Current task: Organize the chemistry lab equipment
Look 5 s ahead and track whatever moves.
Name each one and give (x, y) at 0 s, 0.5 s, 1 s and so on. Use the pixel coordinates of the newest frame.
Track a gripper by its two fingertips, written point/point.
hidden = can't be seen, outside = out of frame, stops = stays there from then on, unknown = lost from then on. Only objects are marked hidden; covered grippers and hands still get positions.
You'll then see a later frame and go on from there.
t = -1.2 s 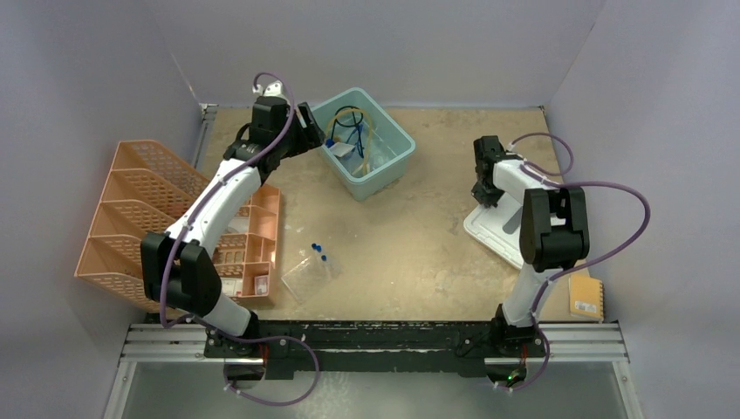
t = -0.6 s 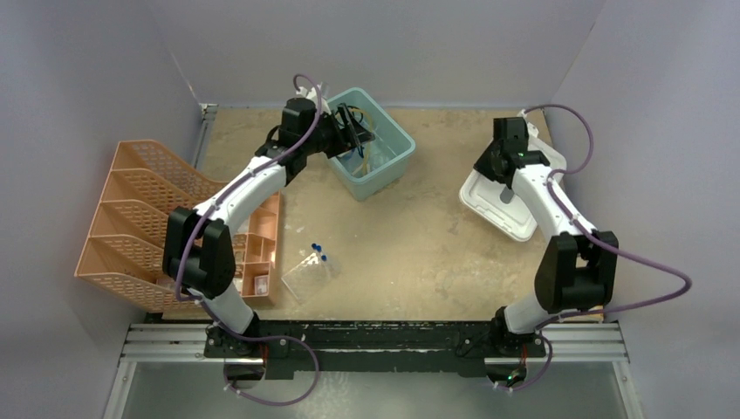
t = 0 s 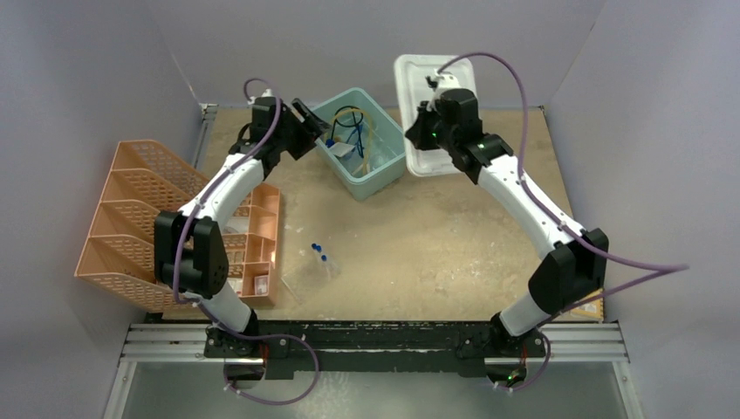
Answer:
white plastic bin lid: (437, 115) (373, 104) (362, 118) (354, 129) (355, 130) (358, 126) (358, 127) (357, 132) stops
robot's left gripper: (316, 143)/(332, 127) (275, 148)/(290, 130) (276, 150)/(293, 132) (282, 146)/(298, 128) (293, 145)/(305, 126) (311, 146)/(324, 128) (314, 148)/(327, 131) (312, 149)/(323, 138) (309, 151)/(322, 139) (281, 134)/(307, 121) (254, 165)/(284, 153)
robot's right gripper: (411, 132)/(411, 132) (352, 136)/(352, 136) (342, 147)/(342, 147) (331, 151)/(338, 147) (349, 122)/(364, 117) (402, 121)/(419, 121) (404, 136)/(417, 136) (402, 146)/(415, 146) (406, 147)/(414, 148) (411, 132)/(430, 134) (457, 180)/(492, 184)

